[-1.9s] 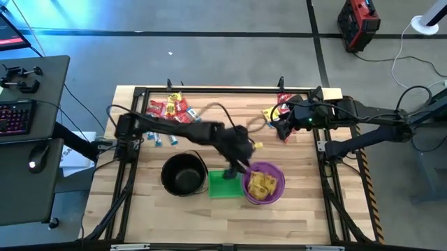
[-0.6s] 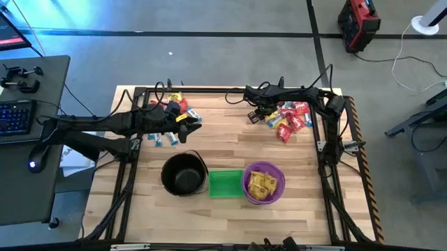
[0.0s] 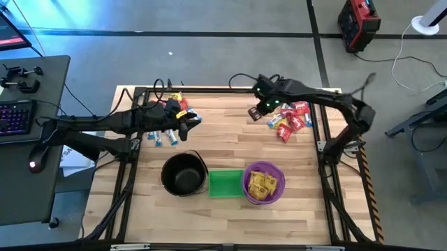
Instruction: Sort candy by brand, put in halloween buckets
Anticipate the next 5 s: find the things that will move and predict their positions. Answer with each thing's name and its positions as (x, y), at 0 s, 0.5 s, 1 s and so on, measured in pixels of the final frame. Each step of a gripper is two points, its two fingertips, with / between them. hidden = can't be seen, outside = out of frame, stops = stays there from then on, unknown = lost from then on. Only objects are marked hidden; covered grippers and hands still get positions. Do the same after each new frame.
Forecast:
robot's left gripper: (197, 115)/(200, 120) (196, 113)/(200, 118) (197, 116)/(200, 121) (183, 103)/(188, 106) (167, 105)/(172, 107) (168, 109)/(175, 111) (170, 111)/(172, 111) (171, 101)/(172, 101) (168, 107)/(175, 109) (167, 111)/(174, 112) (170, 105)/(171, 106)
robot's right gripper: (259, 112)/(259, 112) (268, 162)/(268, 162) (259, 182)/(261, 179) (254, 162)/(261, 154) (252, 148)/(259, 141) (252, 147)/(259, 139) (252, 146)/(259, 138) (252, 145)/(259, 138) stops

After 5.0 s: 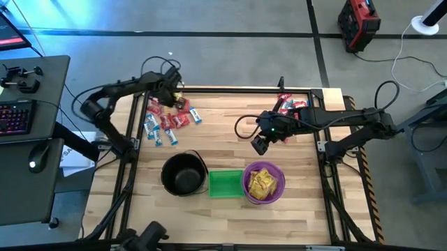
yellow candy packet: hidden hidden hidden hidden hidden hidden hidden hidden (258, 122) (258, 172) (258, 181)
blue and white candy bar: hidden hidden hidden hidden hidden (275, 121) hidden hidden (262, 116) stops
robot's left gripper: (170, 105)/(171, 106) (193, 116)/(193, 116) (241, 166)/(241, 166) (257, 181)/(257, 183) (240, 173)/(239, 181) (224, 129)/(225, 136) (215, 110)/(219, 117) (210, 106)/(213, 113) (191, 94)/(195, 103) (196, 96)/(199, 104) (196, 96)/(199, 104)
robot's right gripper: (252, 142)/(259, 134) (260, 129)/(268, 121) (261, 124)/(269, 116) (260, 127)/(267, 120) (269, 126)/(279, 123) (279, 124)/(289, 122) (276, 125)/(286, 122) (278, 123)/(279, 123) (259, 131)/(259, 130) (263, 176)/(263, 176) (264, 180)/(270, 173)

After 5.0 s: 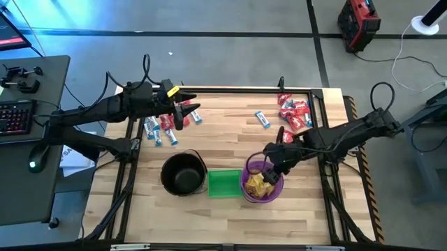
yellow candy packet: hidden hidden (173, 100) (173, 100) (173, 99) hidden hidden (259, 178) (259, 179) stops
robot's left gripper: (196, 96)/(199, 104) (171, 97)/(178, 100) (170, 99)/(176, 101) (173, 98)/(179, 99) (173, 99)/(175, 99) (176, 86)/(176, 86) (220, 120)/(220, 120) (256, 173)/(256, 173) (257, 173)/(257, 176) (237, 140)/(239, 149) (210, 105)/(213, 110)
robot's right gripper: (264, 180)/(270, 173) (251, 152)/(257, 145) (249, 141)/(255, 134) (247, 138)/(254, 132) (246, 137)/(253, 132) (245, 137)/(251, 131) (240, 113)/(247, 105) (255, 99)/(259, 91) (254, 107)/(258, 99) (270, 120)/(279, 115) (282, 136)/(292, 135)

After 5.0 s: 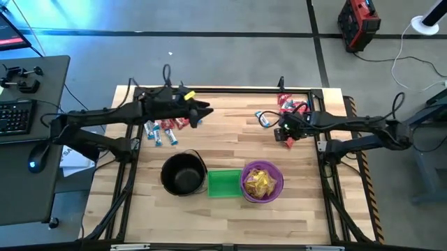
red candy packet: (288, 139) (288, 139) (288, 139) hidden hidden hidden (219, 185) stops
robot's left gripper: (210, 105)/(213, 110) (205, 97)/(208, 101) (175, 86)/(175, 93) (174, 90)/(176, 97) (174, 91)/(176, 98) (175, 92)/(177, 99) (178, 108)/(183, 112) (163, 115)/(171, 118) (161, 115)/(168, 117) (162, 121)/(169, 122) (165, 123)/(166, 123)
robot's right gripper: (282, 136)/(292, 135) (280, 139)/(290, 137) (281, 138)/(282, 137) (233, 147)/(233, 147) (222, 179)/(223, 177) (221, 178)/(225, 170) (252, 150)/(257, 141) (263, 131)/(270, 125) (263, 129)/(270, 123) stops

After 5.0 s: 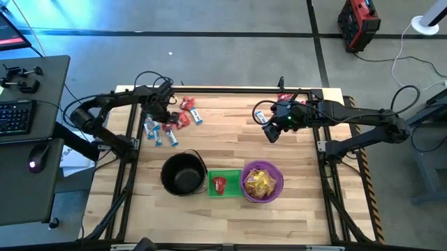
red candy packet: (168, 123) (182, 119) (203, 150) (222, 177) (230, 183) (233, 185) stops
red candy packet: hidden (295, 123) (295, 123) (296, 123) (296, 123) (296, 124) (297, 124) (295, 126) (292, 129) (290, 132) (288, 133)
robot's left gripper: (165, 123)/(166, 123) (184, 117)/(184, 117) (219, 161)/(219, 161) (221, 172)/(220, 175) (213, 139)/(213, 146) (191, 110)/(193, 116) (192, 110)/(195, 115) (192, 108)/(195, 113) stops
robot's right gripper: (263, 128)/(270, 121) (257, 117)/(264, 111) (256, 112)/(264, 107) (256, 112)/(264, 107) (266, 112)/(275, 110) (286, 122)/(295, 122) (289, 125)/(298, 122) (301, 135)/(302, 135) (256, 137)/(256, 137) (228, 174)/(228, 173) (227, 175)/(229, 171)

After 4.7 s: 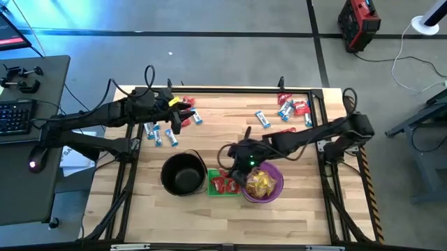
red candy packet: (182, 119) (182, 119) (182, 119) (181, 119) (181, 120) (182, 118) (198, 139) (214, 161) (226, 178) stops
robot's left gripper: (191, 106)/(194, 112) (191, 106)/(194, 112) (175, 105)/(181, 109) (174, 112)/(180, 114) (173, 117)/(179, 119) (178, 118)/(179, 118) (192, 116)/(192, 116) (216, 163)/(216, 163) (223, 170)/(223, 171) (207, 127)/(209, 133) (190, 110)/(193, 117)
robot's right gripper: (227, 175)/(227, 175) (227, 177)/(230, 171) (235, 151)/(238, 143) (252, 146)/(257, 137) (253, 149)/(258, 140) (254, 150)/(259, 141) (272, 137)/(281, 130) (270, 132)/(278, 125) (268, 134)/(276, 127) (271, 128)/(281, 125) (283, 130)/(292, 131)

